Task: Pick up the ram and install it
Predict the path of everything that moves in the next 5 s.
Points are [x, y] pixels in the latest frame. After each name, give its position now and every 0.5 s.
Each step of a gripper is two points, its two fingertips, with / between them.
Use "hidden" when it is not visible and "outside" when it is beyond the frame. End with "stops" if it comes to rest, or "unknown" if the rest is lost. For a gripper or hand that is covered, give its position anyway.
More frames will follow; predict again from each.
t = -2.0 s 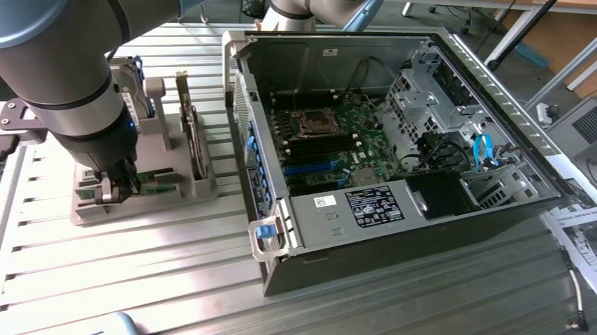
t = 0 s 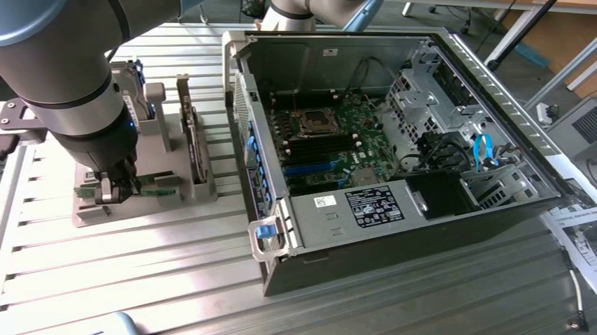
green RAM stick: [124, 193] [120, 193] [117, 194] [114, 194] [111, 193] [110, 192] [109, 192] [108, 191] stops
black robot gripper: [115, 196]/[116, 192] [110, 197]/[111, 192] [106, 197]/[107, 193] [102, 198]/[103, 193] [99, 198]/[100, 193] [97, 197]/[98, 192] [96, 196]/[97, 192] [95, 195]/[96, 191] [94, 194]/[95, 189] stops

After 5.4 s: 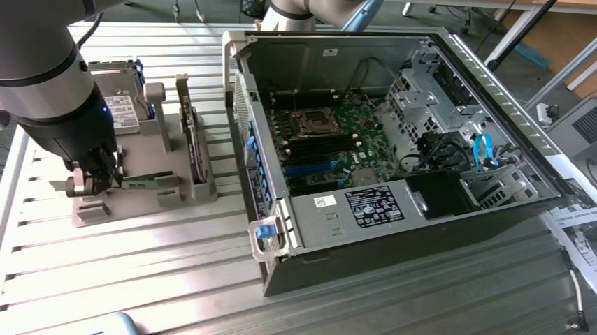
green RAM stick: [104, 185] [102, 183] [101, 181] [99, 179] [98, 177] [97, 175] [95, 173] [94, 171] [92, 169] stops
black robot gripper: [91, 189]/[91, 184] [88, 186]/[89, 182] [86, 183]/[87, 179] [83, 181]/[84, 176] [81, 178]/[82, 174] [80, 176]/[80, 172] [78, 174]/[79, 170] [76, 172]/[77, 167] [75, 170]/[76, 165] [73, 168]/[74, 163] [71, 166]/[72, 161]

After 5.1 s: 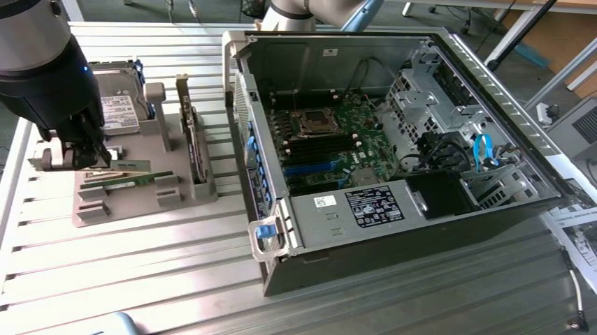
green RAM stick: [90, 165] [88, 163] [87, 161] [86, 159] [84, 157] [82, 154] [81, 153] [79, 150] [77, 147] [75, 145] [73, 142]
black robot gripper: [71, 166]/[72, 161] [69, 163]/[70, 158] [67, 161]/[68, 156] [65, 158]/[66, 154] [63, 156]/[64, 151] [61, 153]/[62, 148] [59, 151]/[60, 146] [56, 148]/[57, 143] [54, 145]/[55, 140] [52, 142]/[53, 137] [49, 139]/[50, 135]

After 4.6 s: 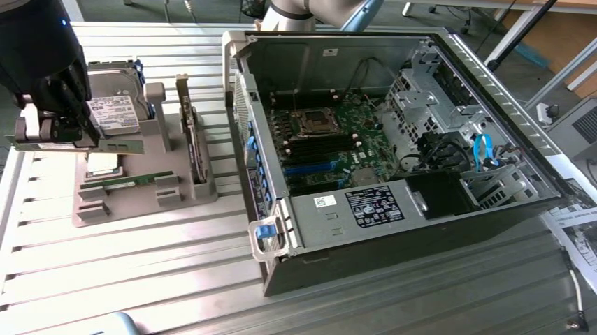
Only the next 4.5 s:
green RAM stick: [75, 144] [73, 141] [71, 139] [68, 136] [65, 133] [63, 130] [61, 127] [58, 123] [56, 119] [53, 116]
black robot gripper: [51, 141]/[52, 137] [49, 139]/[49, 134] [46, 136]/[47, 131] [43, 132]/[43, 127] [38, 128]/[39, 123] [35, 124]/[36, 119] [32, 121]/[33, 116] [29, 117]/[30, 112] [26, 113]/[26, 108] [23, 109]/[24, 104]

